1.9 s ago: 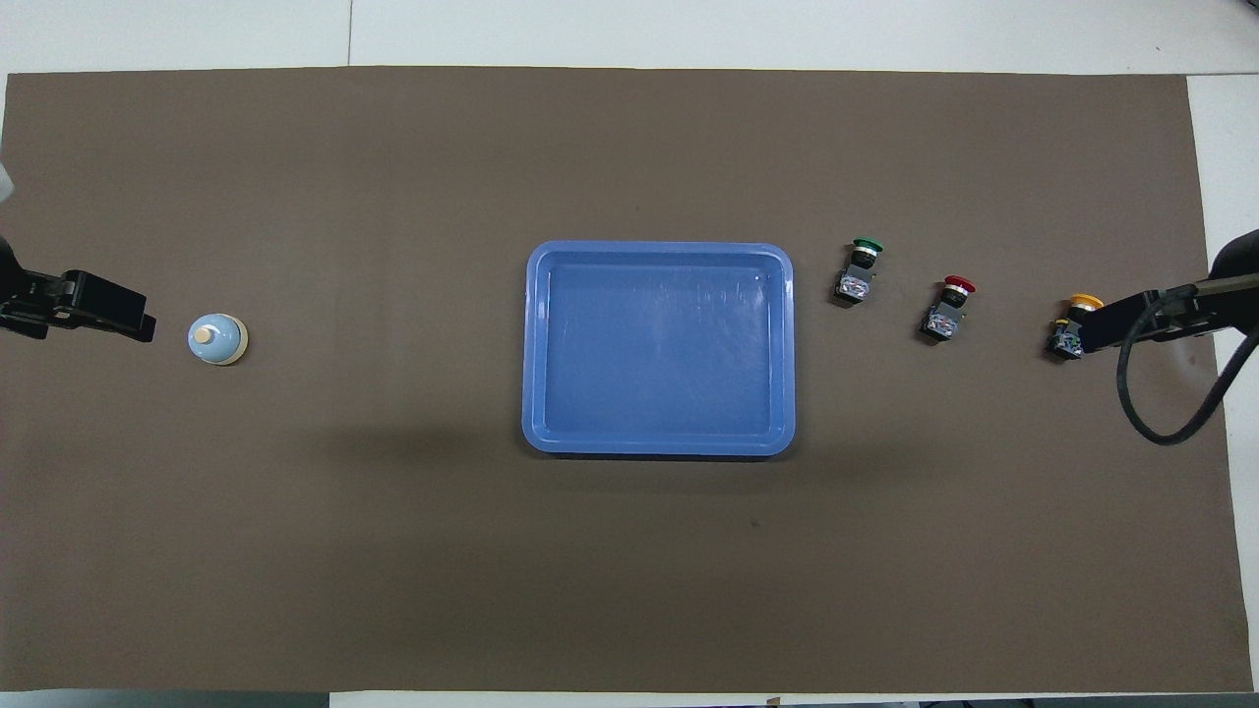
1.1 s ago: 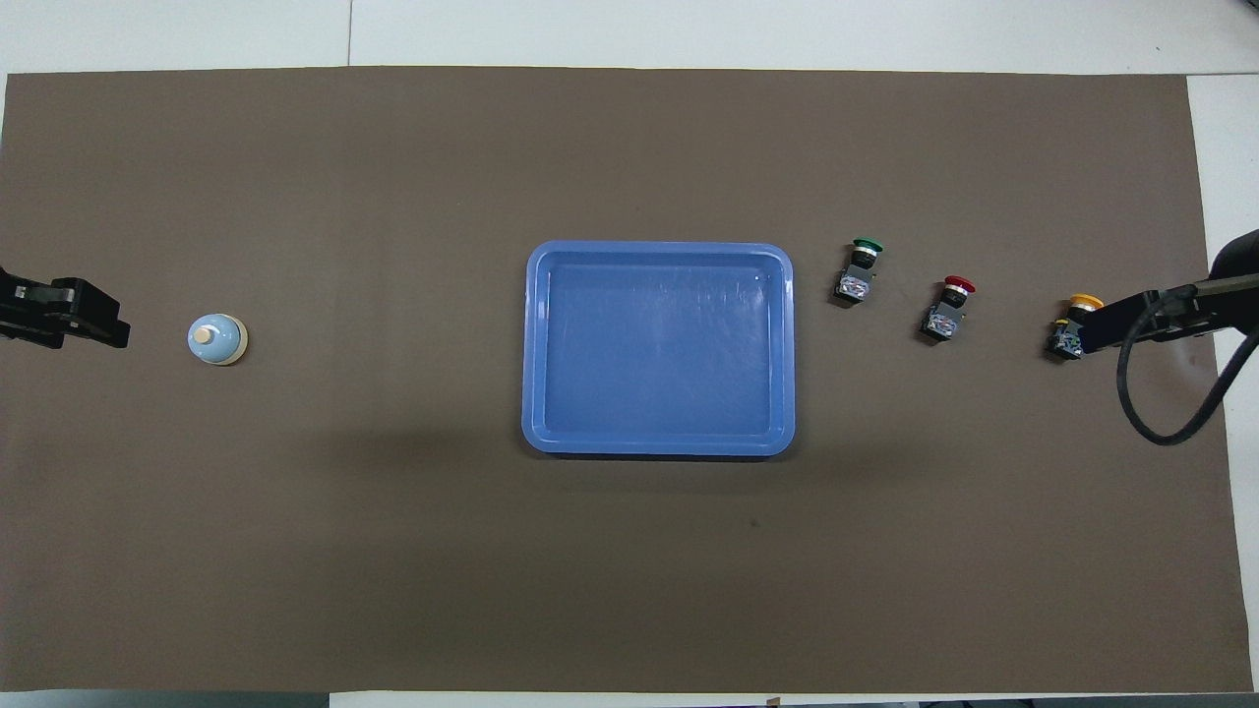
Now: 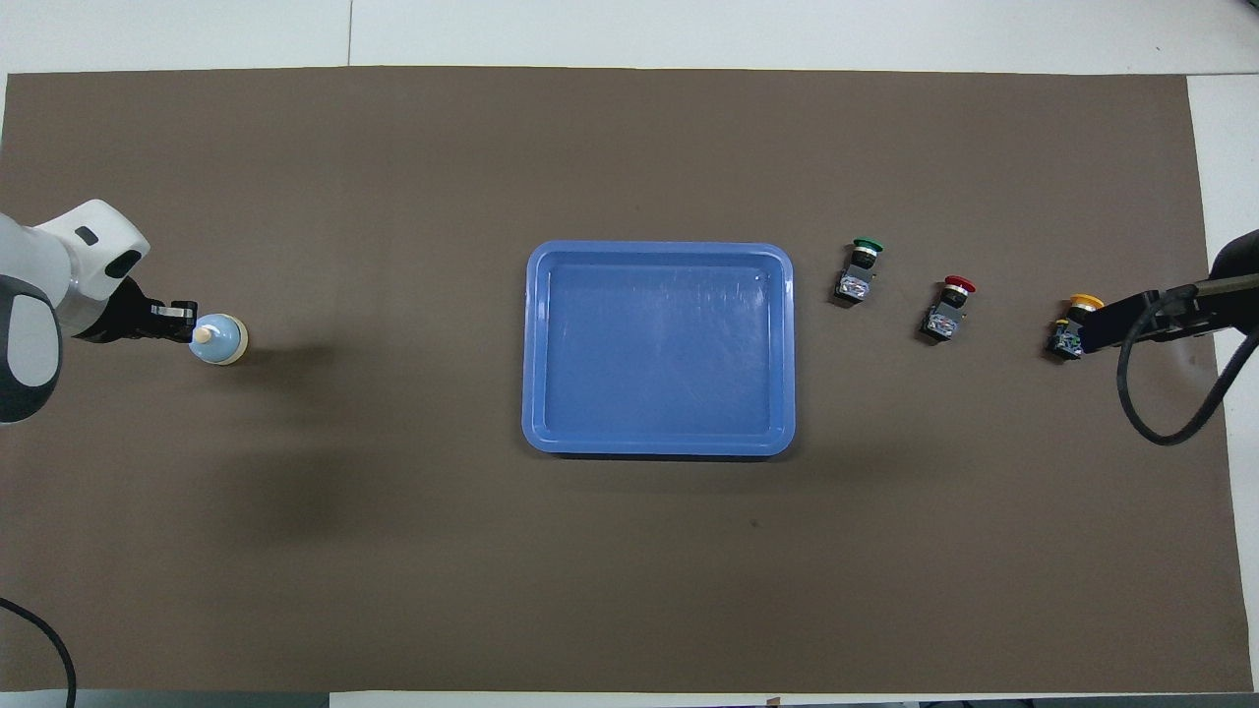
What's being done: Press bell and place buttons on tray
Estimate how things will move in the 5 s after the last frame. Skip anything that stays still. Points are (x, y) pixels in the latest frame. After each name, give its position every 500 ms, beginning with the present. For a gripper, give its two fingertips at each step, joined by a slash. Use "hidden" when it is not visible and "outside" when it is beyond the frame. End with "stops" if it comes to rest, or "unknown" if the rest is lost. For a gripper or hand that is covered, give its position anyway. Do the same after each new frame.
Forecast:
robot's left gripper: (175, 328)/(174, 328) (195, 330)/(191, 331) (154, 318)/(76, 318) (127, 349)/(25, 346) (130, 355)/(29, 353) (119, 356)/(16, 354) stops
robot's right gripper: (1194, 322)/(1091, 338) (1194, 322)/(1091, 338) (1194, 322)/(1091, 338) (1194, 322)/(1091, 338) (1194, 322)/(1091, 338) (1194, 322)/(1091, 338) (1195, 322)/(1091, 338) (1199, 323)/(1095, 338) (1099, 302)/(1005, 305) (948, 263)/(872, 258) (896, 256)/(829, 242)

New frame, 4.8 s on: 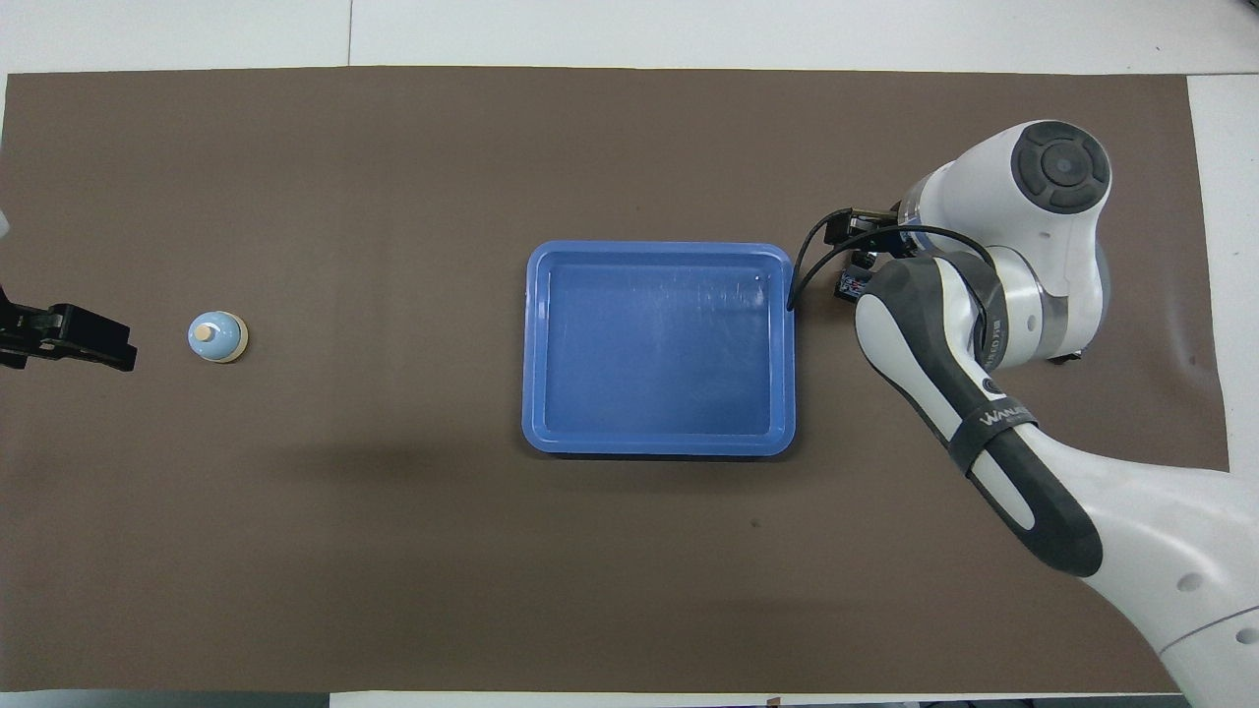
green push button: (858, 271) (858, 271) (858, 271) hidden hidden hidden (722, 330) stops
robot's right gripper: (909, 255)/(839, 242) (889, 265)/(823, 248) (887, 276)/(824, 260) (868, 282)/(838, 273) (822, 263)/(788, 257) (733, 310)/(700, 311) (738, 335)/(704, 335) (821, 303)/(744, 293) (1022, 269)/(944, 249) (1008, 300)/(939, 281) (983, 309)/(918, 289)

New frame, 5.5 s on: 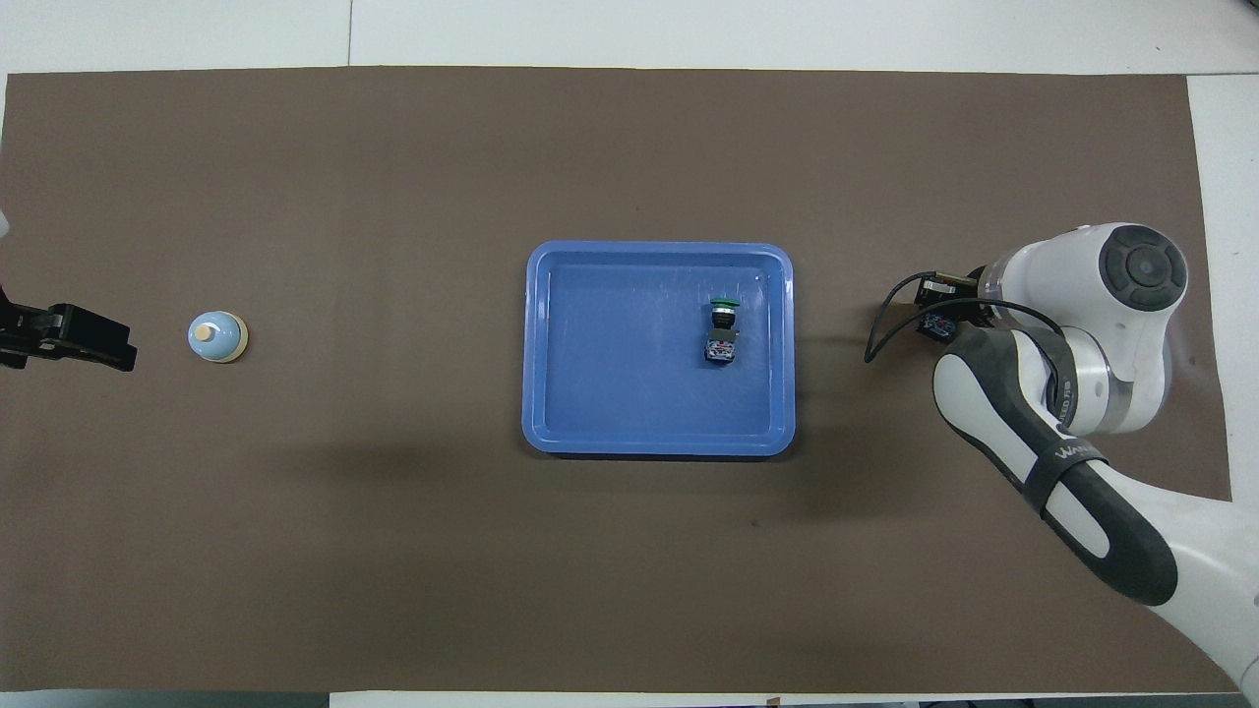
red push button: (948, 309) (887, 268) (695, 293) (660, 323) (652, 338) stops
yellow push button: hidden hidden (1074, 326) (1074, 326) (1074, 326) (1074, 326) (1074, 326) (1074, 326) (1074, 326) (1073, 326) (1048, 318)
robot's right gripper: (955, 310)/(925, 301) (914, 268)/(878, 260) (728, 309)/(693, 305) (673, 318)/(641, 316) (667, 337)/(632, 336) (745, 303)/(671, 289) (1003, 240)/(923, 223) (1135, 276)/(1057, 263) (1131, 302)/(1058, 287) (1102, 319)/(1035, 305) (1072, 328)/(1042, 322)

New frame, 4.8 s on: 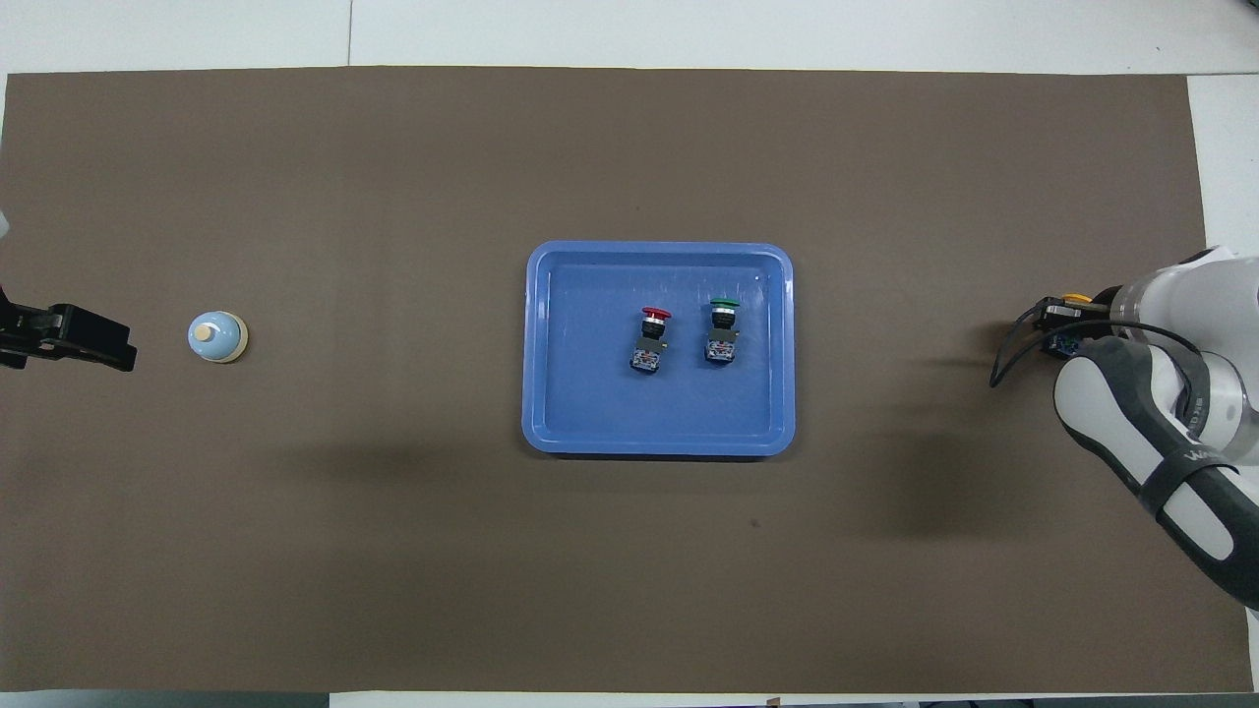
yellow push button: (1068, 326) (999, 294) (915, 252) hidden hidden hidden hidden (592, 376) stops
robot's left gripper: (115, 356)/(11, 355) (115, 356)/(11, 355) (115, 356)/(11, 355) (115, 356)/(11, 355) (115, 356)/(11, 355) (115, 356)/(11, 355) (115, 356)/(11, 355) (116, 356)/(12, 355) (115, 356)/(12, 355) (99, 336)/(56, 337) (155, 328)/(154, 328)
robot's right gripper: (1081, 326)/(1040, 318) (1061, 305)/(1029, 300) (903, 250)/(868, 247) (694, 304)/(660, 304) (621, 337)/(590, 341) (612, 365)/(583, 370) (620, 365)/(562, 371) (781, 285)/(696, 274) (1044, 246)/(948, 241) (1190, 322)/(1084, 327) (1205, 327)/(1097, 331)

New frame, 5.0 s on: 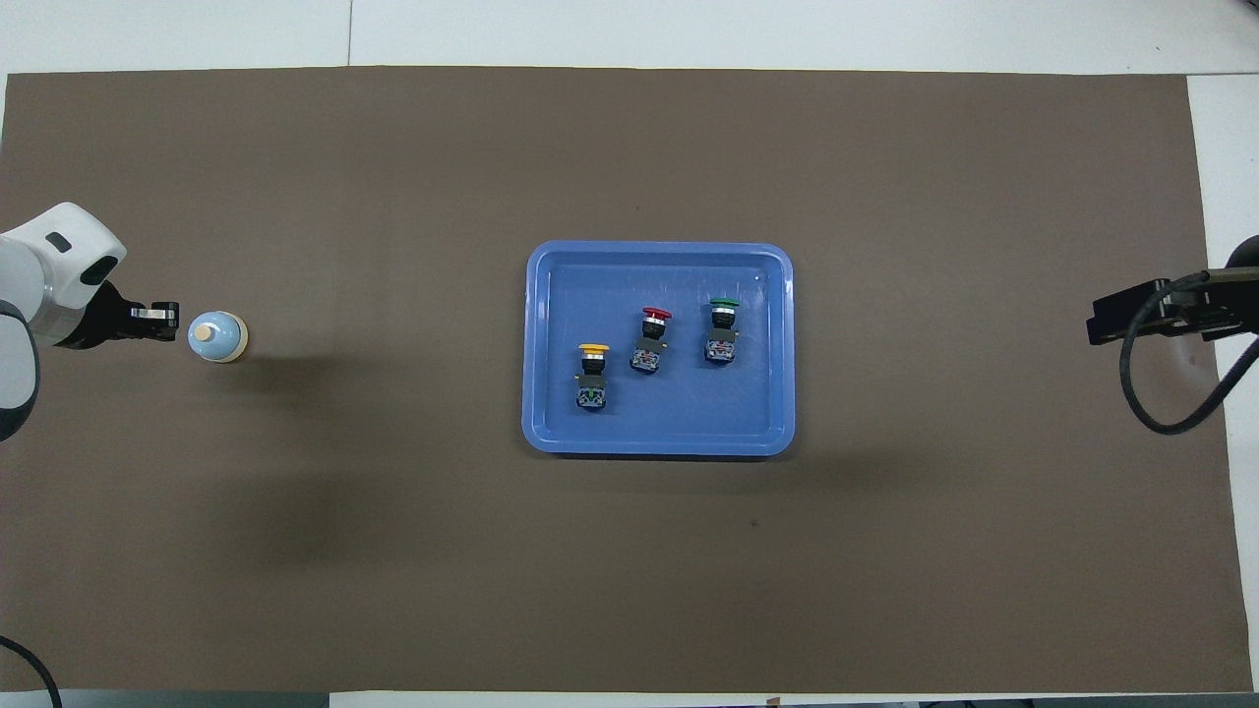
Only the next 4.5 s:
robot's left gripper: (158, 327)/(158, 327) (190, 320)/(189, 320) (198, 322)/(165, 324) (160, 365)/(67, 365) (147, 379)/(49, 378) (162, 370)/(66, 367) (164, 366)/(67, 364) (146, 341)/(44, 337) stops

